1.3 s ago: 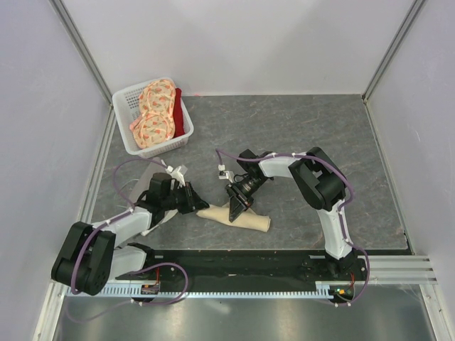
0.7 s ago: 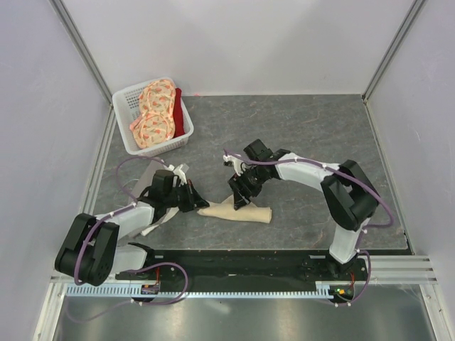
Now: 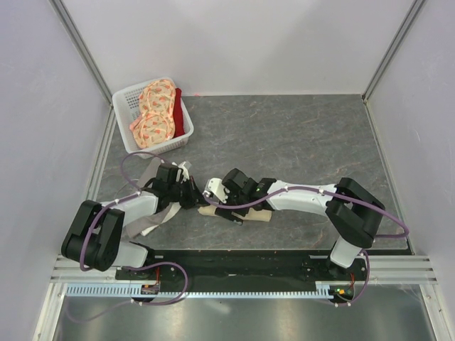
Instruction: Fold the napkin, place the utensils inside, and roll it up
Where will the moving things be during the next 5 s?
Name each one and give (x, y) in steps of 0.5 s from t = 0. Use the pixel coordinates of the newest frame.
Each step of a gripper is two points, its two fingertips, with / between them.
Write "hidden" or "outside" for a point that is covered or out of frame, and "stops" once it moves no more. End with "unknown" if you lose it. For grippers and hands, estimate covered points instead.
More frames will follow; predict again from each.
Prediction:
beige rolled napkin: (236, 213) (232, 212) (235, 212) (236, 217) (237, 217) (238, 215) (239, 215) (239, 216) (238, 216) (238, 219) (240, 224)
robot's left gripper: (209, 203)/(209, 203) (206, 202)/(212, 200) (198, 199)/(208, 195) (203, 204)/(210, 202) (210, 205)/(210, 205) (211, 204)/(211, 204) (211, 204)/(211, 204) (212, 204)/(212, 204) (206, 204)/(214, 200) (201, 206)/(210, 203) (208, 208)/(215, 206)
robot's right gripper: (231, 219)/(237, 201) (230, 216)/(232, 210) (230, 215)/(232, 213) (231, 220)/(233, 219) (230, 220)/(234, 219) (230, 204)/(238, 193) (230, 220)/(236, 202) (230, 221)/(235, 208) (231, 218)/(233, 212) (231, 222)/(233, 220) (233, 224)/(235, 224)

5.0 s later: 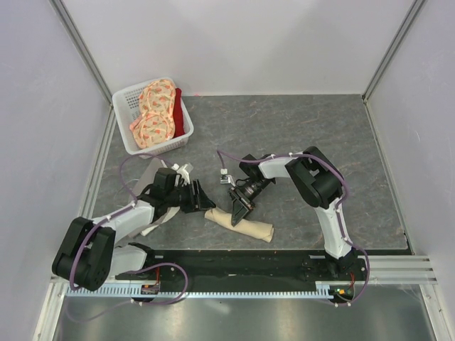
beige rolled napkin: (240, 224) (241, 223) (244, 217) (245, 219) (245, 215) (241, 215) (243, 216) (244, 211) stops
robot's left gripper: (207, 208)/(215, 205) (215, 212)/(215, 212) (217, 209)/(217, 209) (219, 208)/(219, 208) (213, 205)/(221, 202) (206, 198)/(217, 196) (215, 204)/(219, 203) (219, 204)/(219, 204) (212, 202)/(223, 199) (189, 186)/(208, 182) (173, 162)/(195, 162)
robot's right gripper: (233, 224)/(234, 224) (232, 221)/(236, 222) (233, 212)/(242, 196) (235, 222)/(242, 203) (237, 215)/(240, 209) (233, 218)/(235, 217) (234, 217)/(236, 218) (234, 207)/(243, 203) (246, 191)/(261, 180) (269, 176)/(289, 169) (290, 170)/(313, 167)

